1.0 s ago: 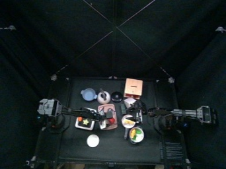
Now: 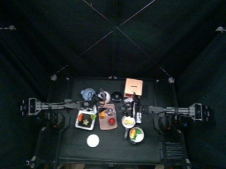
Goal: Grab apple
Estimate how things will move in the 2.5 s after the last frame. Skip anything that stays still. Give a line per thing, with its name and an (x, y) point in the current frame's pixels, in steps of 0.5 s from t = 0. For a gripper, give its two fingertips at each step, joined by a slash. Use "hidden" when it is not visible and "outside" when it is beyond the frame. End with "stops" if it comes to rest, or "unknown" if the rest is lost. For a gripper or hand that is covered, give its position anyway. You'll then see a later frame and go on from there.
left gripper: (107, 108)/(105, 99) (100, 108)/(98, 99) (92, 108)/(94, 98) stops
right gripper: (118, 111)/(121, 103) (114, 120)/(116, 110) (110, 125)/(110, 115) (110, 125)/(110, 116) (110, 126)/(110, 117) (111, 125)/(110, 118)

